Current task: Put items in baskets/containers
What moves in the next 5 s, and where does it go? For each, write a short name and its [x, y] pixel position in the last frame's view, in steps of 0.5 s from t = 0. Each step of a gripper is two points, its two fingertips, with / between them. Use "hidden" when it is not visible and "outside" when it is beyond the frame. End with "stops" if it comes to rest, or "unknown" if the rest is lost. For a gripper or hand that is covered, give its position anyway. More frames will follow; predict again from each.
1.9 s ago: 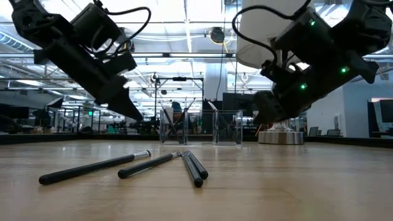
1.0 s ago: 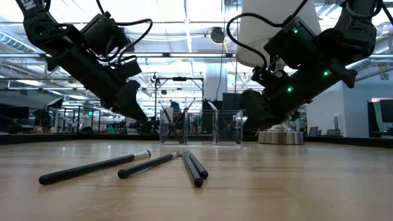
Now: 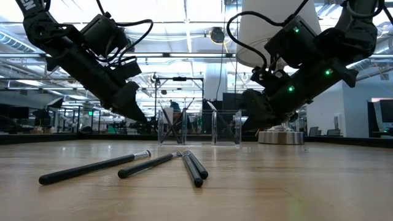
black makeup brush: [197, 164] [197, 164] [197, 164] [197, 164] [197, 164] [197, 164] [203, 164] [233, 162] [269, 161] [277, 158] [277, 155]
long black makeup brush: [192, 169] [192, 169] [192, 169] [192, 169] [192, 169] [192, 169] [184, 168] [147, 167] [137, 166] stops
slim black makeup brush: [149, 165] [149, 165] [149, 165] [149, 165] [149, 165] [149, 165] [147, 164] [138, 164] [131, 163] stops
robot's left gripper: [145, 121]/[146, 121] [140, 128]/[140, 129] [136, 133]/[136, 133] [119, 53]/[115, 51] [85, 5]/[82, 3] outside [85, 0]/outside outside [84, 3]/[81, 1] stops
robot's right gripper: [241, 122]/[241, 122] [253, 119]/[253, 119] [238, 74]/[238, 74] [210, 78]/[210, 78] [206, 91]/[206, 91] [188, 125]/[188, 125] [178, 118]/[178, 118] [181, 143]/[181, 143] [217, 89]/[218, 89] [258, 138]/[275, 139] [279, 159]/[291, 156]

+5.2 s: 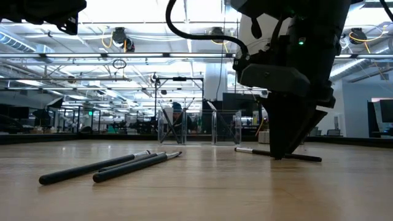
black makeup brush: [278, 155] [253, 121] [224, 79] [209, 49] [220, 76] [211, 88] [210, 91] [217, 108] [221, 119] stops
robot's left gripper: [84, 4]/[81, 2] [84, 4]/[81, 2] [84, 5]/[81, 2] [98, 15]/[95, 13] [106, 24]/[104, 22] stops
robot's right gripper: [281, 161]/[288, 159] [274, 156]/[274, 156] [210, 47]/[210, 47] [211, 35]/[211, 35] [222, 77]/[222, 77] [217, 92]/[217, 92] [217, 98]/[217, 98] [216, 98]/[218, 98] [207, 50]/[209, 52] [155, 67]/[155, 67] [126, 93]/[126, 93]

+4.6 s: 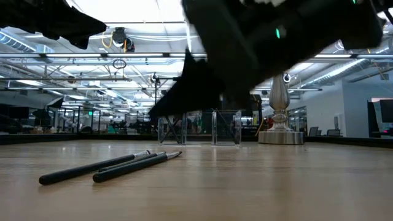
long black makeup brush: [137, 166] [137, 166] [136, 166] [136, 165] [139, 165] [142, 164] [147, 163] stops
thick black makeup brush: [95, 167] [95, 167] [95, 167] [95, 167] [99, 167] [103, 168] [111, 168] [115, 168] stops
robot's right gripper: [147, 97]/[147, 97] [127, 100]/[127, 100] [136, 118]/[136, 118] [151, 137]/[151, 137] [161, 142]/[161, 142] [159, 140]/[159, 140] [142, 130]/[142, 130] [129, 108]/[129, 108] [126, 108]/[126, 108] [126, 114]/[126, 114] [129, 123]/[129, 123]

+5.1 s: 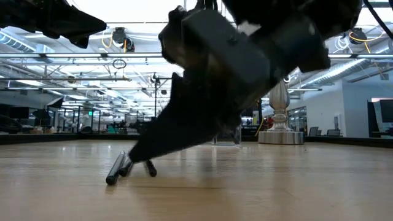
long black makeup brush: [149, 163] [165, 160] [180, 157] [184, 156] [184, 156] [184, 156] [179, 155] [172, 154] [170, 110] [178, 28] [169, 10]
slim black makeup brush: [128, 163] [122, 163] [116, 162] [115, 162] [115, 162] [115, 162] [116, 162] [116, 162] [120, 163] stops
thick black makeup brush: [115, 168] [94, 168] [73, 168] [69, 168] stops
robot's left gripper: [105, 26]/[103, 25] [105, 27]/[103, 25] [105, 28]/[102, 26] [105, 26]/[103, 25] [105, 28]/[103, 27] [105, 30]/[103, 28] [105, 30]/[103, 28] [105, 30]/[103, 28] [99, 11]/[96, 9] outside outside
robot's right gripper: [129, 136]/[129, 136] [143, 154]/[143, 154] [169, 137]/[169, 137] [157, 55]/[157, 55] [157, 109]/[160, 111] [172, 146]/[188, 147] [203, 179]/[208, 177] [189, 181]/[189, 181] [163, 106]/[163, 106] [166, 10]/[166, 10] outside

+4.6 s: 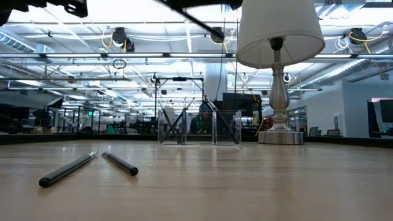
long black makeup brush: [179, 12] [167, 10] [155, 8] [145, 6] [145, 9] [145, 12] [143, 13] [138, 18] [142, 33] [166, 51] [186, 73]
robot's left gripper: outside outside outside outside outside outside outside outside outside [159, 39]/[159, 39] [187, 51]/[187, 51]
robot's right gripper: outside outside outside outside outside outside outside outside outside [220, 61]/[220, 61] [240, 63]/[240, 63]

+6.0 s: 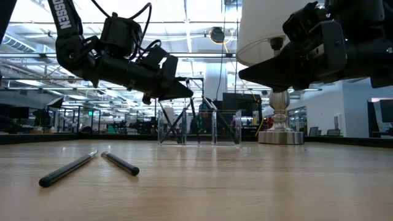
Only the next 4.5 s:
slim black makeup brush: [120, 163] [120, 163] [120, 163] [121, 163] [123, 163] [131, 162] [149, 161] [163, 159] [169, 157] [169, 157]
robot's left gripper: [191, 94]/[191, 94] [185, 83]/[188, 80] [142, 63]/[137, 60] [108, 46]/[97, 42] [95, 39]/[80, 33] [95, 39]/[80, 33] [93, 42]/[79, 36] [94, 42]/[80, 36] [95, 41]/[82, 35] [98, 41]/[85, 36]
robot's right gripper: [237, 64]/[237, 64] [237, 65]/[237, 65] [231, 57]/[231, 57] [107, 52]/[107, 52] [77, 122]/[77, 122] [107, 150]/[107, 150] [123, 147]/[123, 147] [151, 152]/[151, 152] [188, 128]/[188, 128] [151, 93]/[154, 95]

